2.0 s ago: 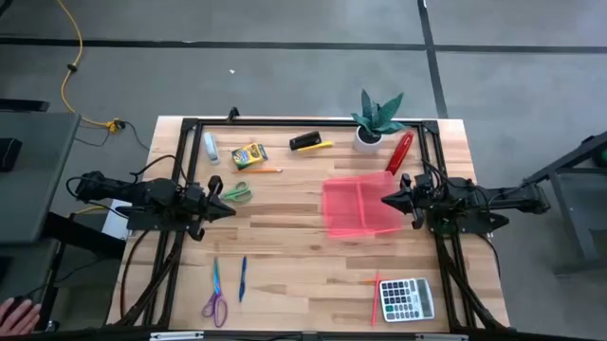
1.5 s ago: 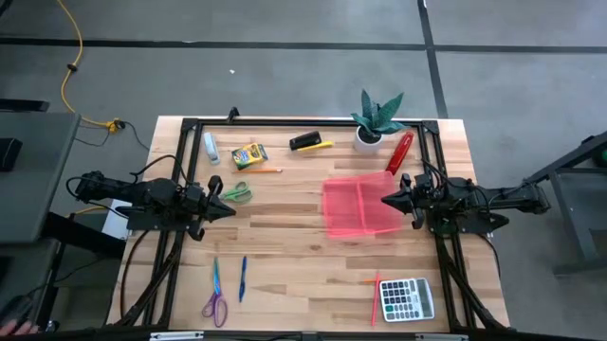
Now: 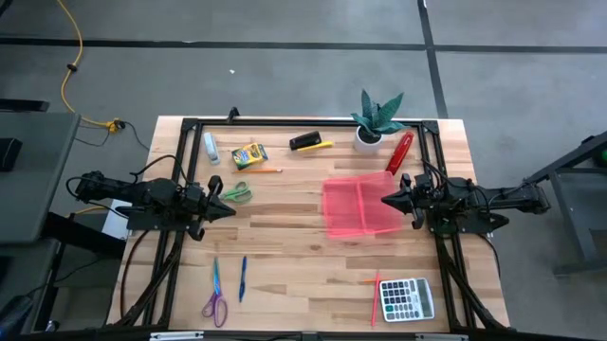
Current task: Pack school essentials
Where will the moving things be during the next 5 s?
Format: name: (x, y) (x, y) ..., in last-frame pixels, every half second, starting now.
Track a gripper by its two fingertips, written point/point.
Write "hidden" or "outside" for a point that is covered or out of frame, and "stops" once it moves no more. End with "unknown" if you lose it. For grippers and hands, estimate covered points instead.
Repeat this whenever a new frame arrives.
robot's left gripper: (235, 215)/(235, 215) (235, 215)/(235, 215) (234, 213)/(234, 213) (226, 164)/(226, 165) (249, 160)/(253, 167) (238, 167)/(245, 173) (248, 139)/(254, 145) (244, 147)/(250, 152) (244, 146)/(249, 151) (248, 148)/(248, 148) (248, 141)/(248, 141)

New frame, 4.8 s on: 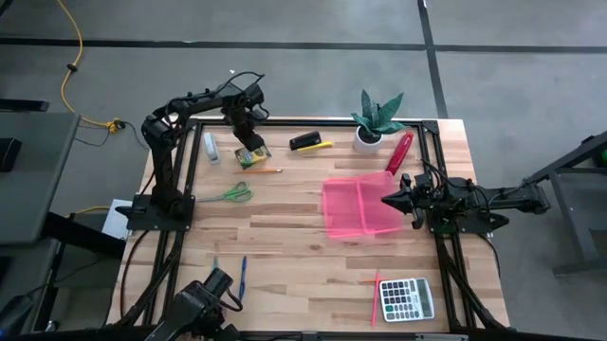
yellow and green crayon box: (251, 155) (254, 144) (253, 150) (253, 149) (253, 150) (253, 150) (256, 147) (272, 138) (284, 170) (287, 185) (292, 187)
robot's left gripper: (248, 146)/(248, 146) (252, 140)/(252, 140) (266, 147)/(266, 147) (260, 137)/(264, 142) (257, 144)/(264, 153) (257, 147)/(263, 155) (260, 148)/(261, 149) (274, 136)/(274, 136) (280, 175)/(280, 175) (284, 191)/(284, 191) (289, 189)/(289, 189)
robot's right gripper: (381, 200)/(381, 200) (381, 201)/(381, 200) (381, 200)/(381, 200) (381, 200)/(381, 200) (381, 201)/(381, 200) (381, 201)/(381, 200) (381, 200)/(381, 200) (381, 200)/(381, 200) (381, 201)/(381, 200) (381, 192)/(381, 192) (392, 168)/(392, 168)

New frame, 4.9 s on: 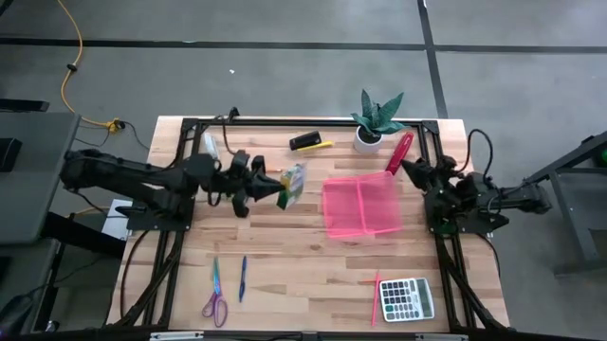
yellow and green crayon box: (291, 186) (297, 192) (303, 198) (304, 200) (306, 199) (317, 193) (344, 181) (360, 178) (369, 181) (377, 184) (379, 186)
robot's left gripper: (285, 187)/(285, 187) (301, 196)/(301, 196) (295, 199)/(295, 199) (295, 197)/(295, 197) (294, 192)/(294, 192) (295, 188)/(294, 189) (278, 154)/(271, 161) (260, 144)/(263, 151) stops
robot's right gripper: (397, 163)/(397, 163) (362, 182)/(362, 182) (326, 201)/(321, 192) (317, 203)/(306, 189) (316, 206)/(304, 194) (311, 198)/(309, 196) (342, 186)/(340, 184) (377, 181)/(378, 178) (376, 184)/(376, 181) (379, 184)/(379, 181) (382, 186)/(382, 178)

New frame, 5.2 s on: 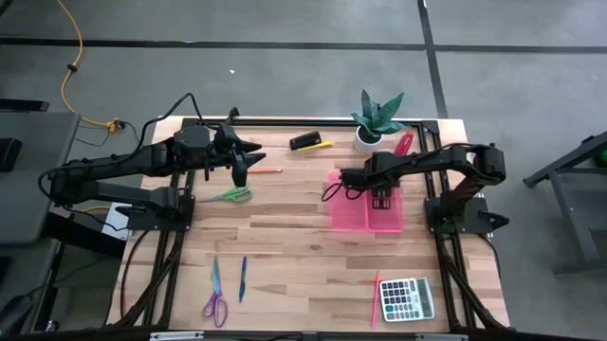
robot's left gripper: (261, 147)/(265, 154) (262, 147)/(265, 154) (262, 147)/(265, 154) (261, 147)/(265, 154) (261, 146)/(265, 153) (261, 146)/(265, 153) (265, 150)/(267, 158) (271, 162)/(271, 170) (266, 189)/(265, 198) (225, 281)/(216, 292) (229, 295)/(219, 304)
robot's right gripper: (383, 188)/(383, 176) (382, 197)/(384, 185) (388, 214)/(389, 210) (382, 211)/(383, 210) (379, 204)/(379, 204) (380, 195)/(380, 195) (363, 189)/(363, 189) (363, 176)/(363, 176) stops

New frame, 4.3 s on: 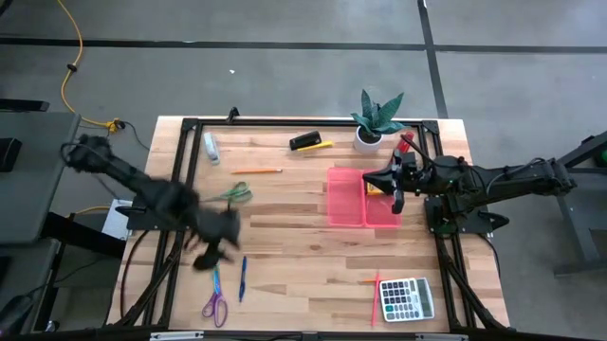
purple-handled scissors: (215, 296) (215, 296) (215, 296) (217, 278) (238, 224) (267, 149) (301, 148) (311, 150) (318, 148) (346, 150) (375, 169)
robot's left gripper: (238, 254)/(232, 266) (227, 295)/(218, 305) (228, 294)/(221, 301) (221, 289)/(221, 290) (254, 209)/(254, 209) (272, 135)/(272, 135) (303, 144)/(303, 144) (308, 144)/(308, 144) (309, 145)/(310, 146) (301, 141)/(306, 148) (263, 133)/(265, 145)
robot's right gripper: (362, 177)/(362, 177) (362, 176)/(362, 176) (362, 176)/(362, 176) (362, 175)/(362, 175) (362, 174)/(362, 174) (339, 174)/(342, 168) (318, 162)/(325, 155) (312, 149)/(320, 143) (314, 146)/(316, 145) (352, 137)/(352, 137) (376, 171)/(376, 171)

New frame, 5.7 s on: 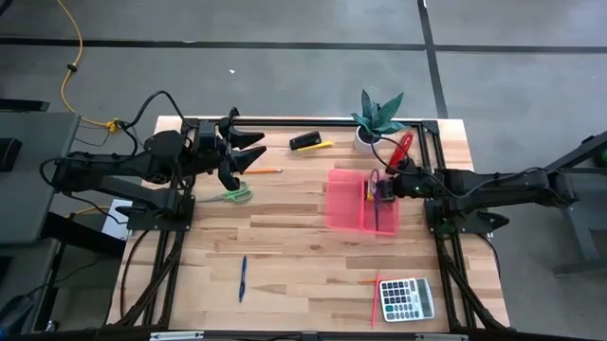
yellow and green crayon box: (380, 190) (381, 199) (381, 201) (381, 201) (381, 201) (381, 201) (382, 204) (382, 208) stops
purple-handled scissors: (376, 197) (373, 205) (370, 206) (373, 206) (373, 206) (372, 207) (373, 211) (375, 215) (378, 219) stops
pink plastic pencil case: (362, 202) (360, 208) (359, 210) (359, 210) (359, 210) (359, 211) (360, 214) (360, 217) stops
robot's right gripper: (378, 184)/(378, 184) (375, 193)/(376, 193) (371, 196)/(377, 197) (384, 191)/(392, 190) (378, 175)/(379, 175) (372, 179)/(373, 179) (373, 188)/(373, 188) (370, 178)/(370, 178) (372, 195)/(372, 195) (384, 205)/(384, 205) (396, 197)/(396, 197)

